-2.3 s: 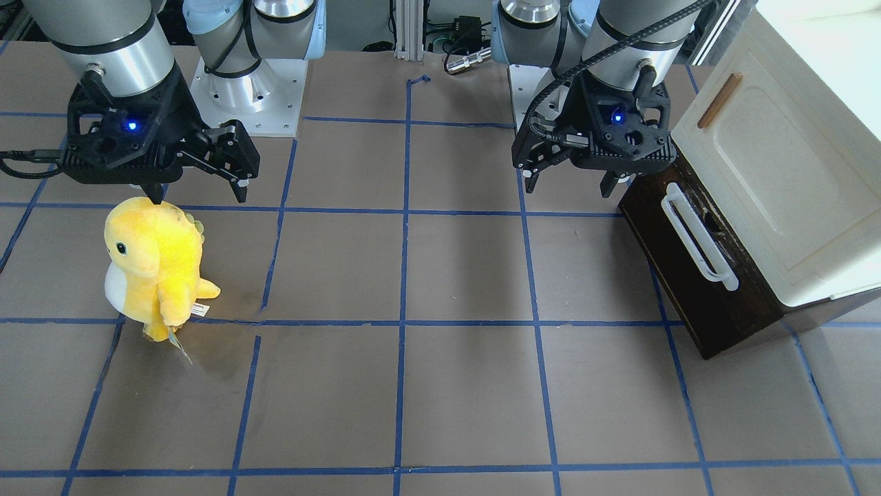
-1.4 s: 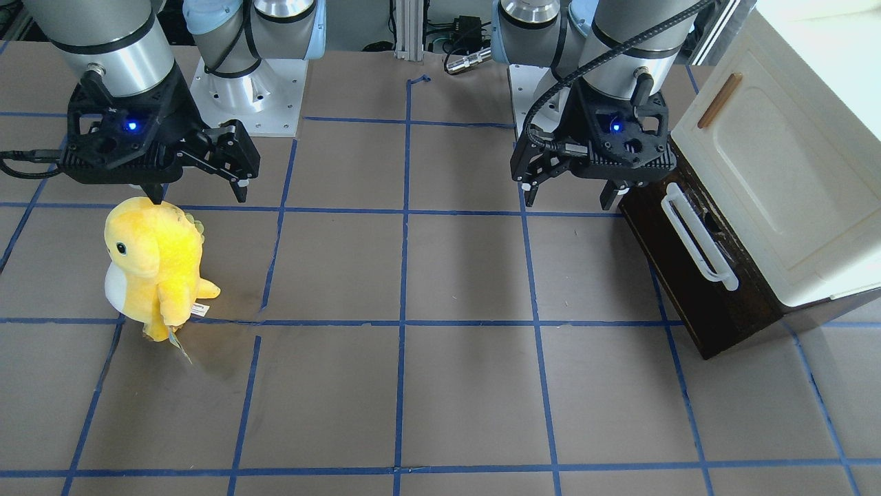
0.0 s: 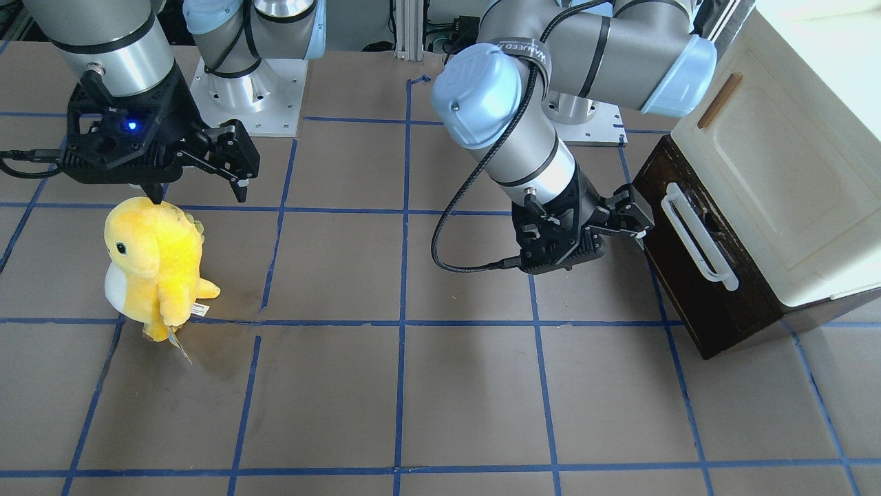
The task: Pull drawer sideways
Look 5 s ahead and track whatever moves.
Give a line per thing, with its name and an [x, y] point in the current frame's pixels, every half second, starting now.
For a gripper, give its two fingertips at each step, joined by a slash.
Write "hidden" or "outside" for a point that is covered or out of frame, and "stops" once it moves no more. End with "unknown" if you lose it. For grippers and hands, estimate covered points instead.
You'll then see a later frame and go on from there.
robot's left gripper: [638, 246]/[574, 264] [638, 265]/[584, 283] [654, 267]/[604, 285] [692, 257]/[645, 275] [693, 249]/[651, 269] [696, 236]/[658, 260] [694, 221]/[657, 246] [700, 217]/[662, 239] [709, 216]/[670, 238] [706, 217]/[667, 238] [699, 213]/[658, 233]

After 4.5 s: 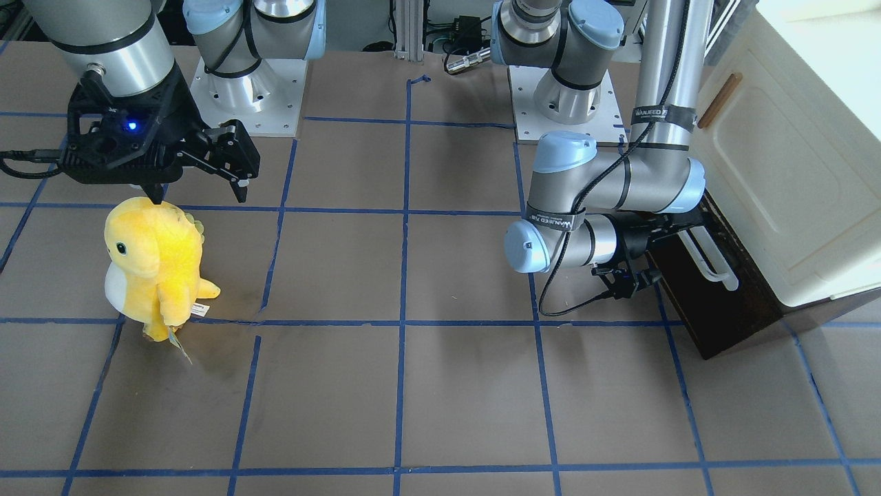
robot's left gripper: [706, 217]/[667, 238] [698, 213]/[658, 233] [695, 214]/[658, 239] [691, 213]/[655, 241] [696, 214]/[662, 241] [697, 219]/[677, 235] [693, 224]/[683, 232] [692, 227]/[685, 232] [689, 230]/[682, 235] [687, 232]/[680, 238] [677, 232]/[670, 237]

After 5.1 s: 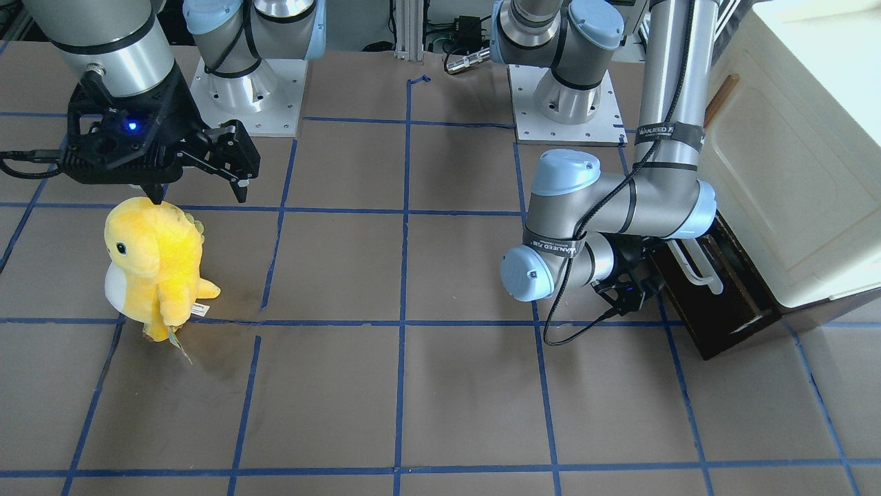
dark wooden drawer with white handle: [719, 242] [709, 245] [699, 247] [692, 249] [687, 250] stops
robot's left gripper: [675, 232]/[669, 237] [667, 235]/[660, 241] [655, 237]/[648, 243] [642, 239]/[635, 244] [633, 240]/[627, 246] [633, 241]/[623, 248] [639, 234]/[610, 258] [629, 231]/[589, 261] [619, 212]/[572, 246] [616, 187]/[558, 221] [644, 158]/[578, 183]

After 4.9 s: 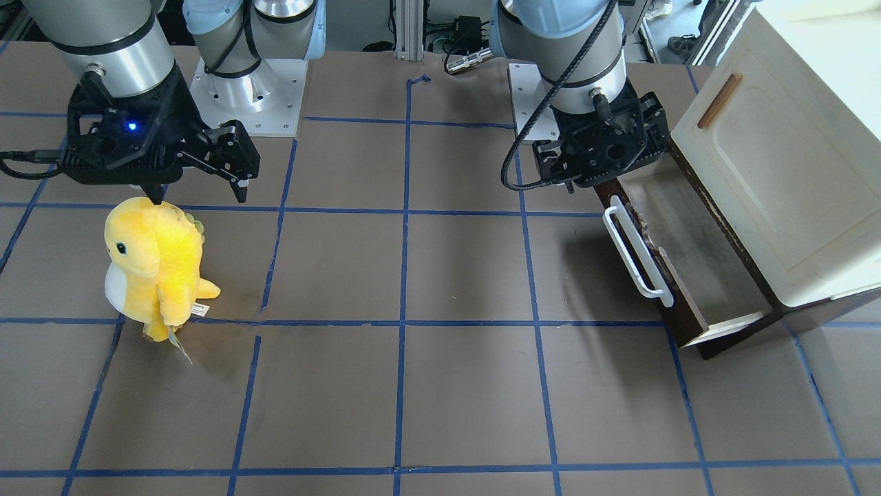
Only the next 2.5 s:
robot's left gripper: [639, 161]/[574, 188] [685, 147]/[614, 166] [670, 160]/[601, 166] [613, 179]/[549, 174] [624, 161]/[558, 157] [653, 152]/[584, 152]

